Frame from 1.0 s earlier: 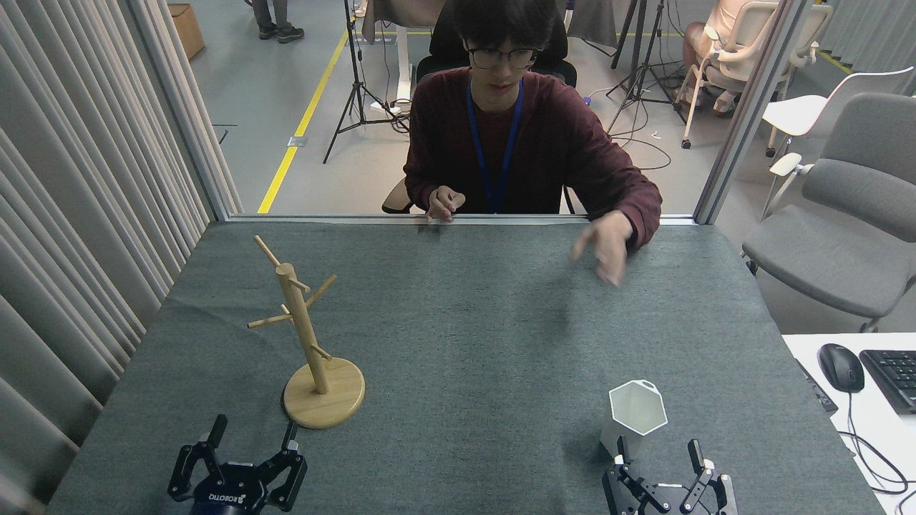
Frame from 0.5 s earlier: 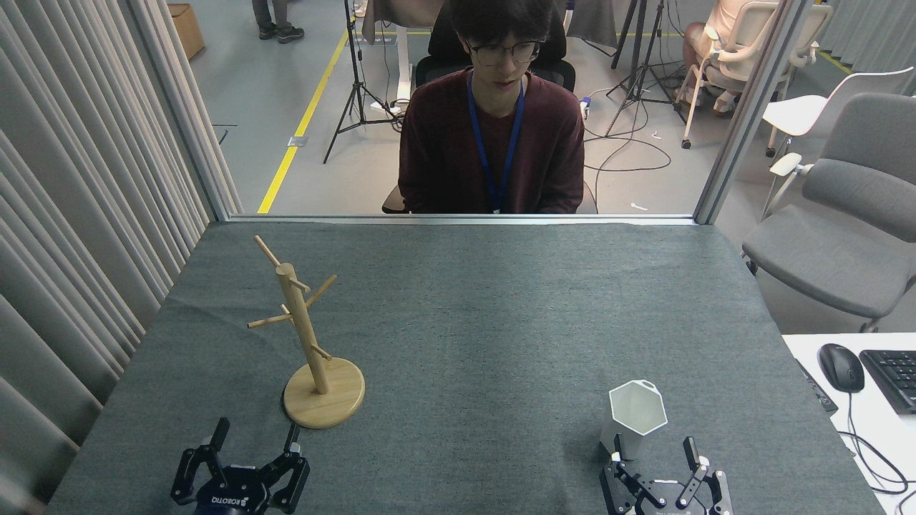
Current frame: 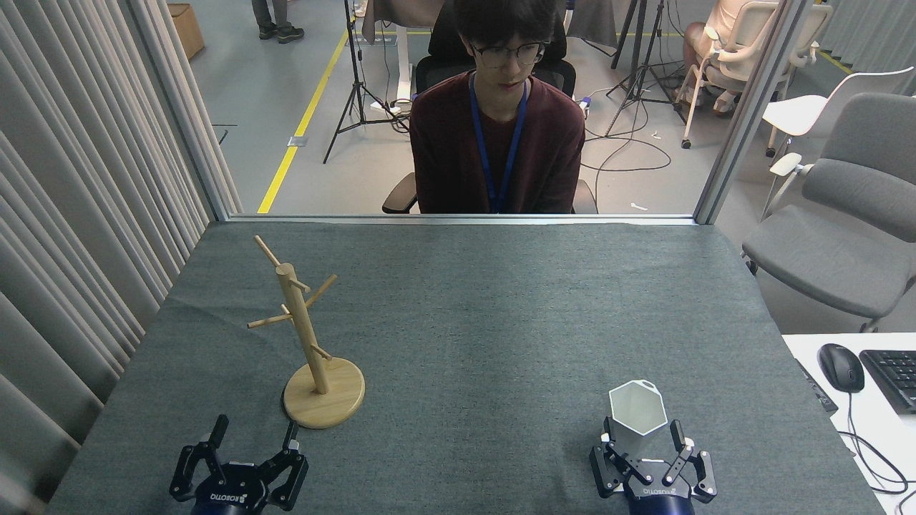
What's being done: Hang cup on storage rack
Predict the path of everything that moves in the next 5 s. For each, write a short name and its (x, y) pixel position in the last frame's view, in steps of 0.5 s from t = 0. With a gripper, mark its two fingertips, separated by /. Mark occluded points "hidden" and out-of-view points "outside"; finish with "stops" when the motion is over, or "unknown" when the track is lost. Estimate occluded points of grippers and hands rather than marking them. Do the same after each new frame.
white hexagonal cup: (634, 415) (634, 415) (638, 413) (619, 375) (528, 362) (468, 380) (436, 396) (424, 413) (421, 414) (418, 411) (380, 405)
robot's left gripper: (229, 414)/(294, 419) (228, 415)/(292, 419) (230, 409)/(294, 414) (328, 419)/(385, 444) (393, 417)/(447, 450) (402, 413)/(457, 446) (402, 410)/(457, 443) (401, 402)/(456, 435) (415, 400)/(447, 419) (413, 401)/(445, 420) (388, 400)/(421, 417)
robot's right gripper: (669, 419)/(609, 418) (664, 413)/(605, 412) (657, 408)/(613, 406) (634, 366)/(586, 368) (541, 350)/(492, 359) (486, 372)/(437, 388) (455, 386)/(406, 407) (441, 405)/(393, 430) (444, 411)/(386, 441) (445, 402)/(378, 436) (585, 379)/(522, 373)

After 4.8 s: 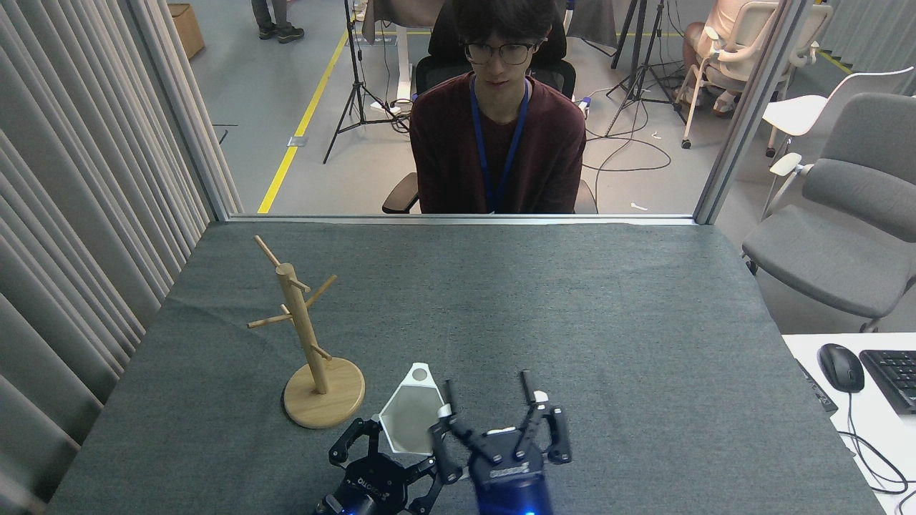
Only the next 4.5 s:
white hexagonal cup: (414, 413) (316, 389) (249, 365) (260, 350) (269, 352) (276, 352) stops
robot's left gripper: (409, 404)/(441, 422) (301, 404)/(338, 413) (228, 348)/(268, 356) (236, 340)/(276, 350) (229, 350)/(290, 366) (225, 379)/(286, 393) (215, 414)/(281, 420) (223, 428)/(288, 430) stops
robot's right gripper: (524, 368)/(453, 378) (582, 400)/(519, 402) (580, 403)/(517, 407) (580, 402)/(517, 406) (580, 401)/(516, 405) (578, 404)/(515, 408) (609, 423)/(545, 430) (655, 436)/(589, 441) stops

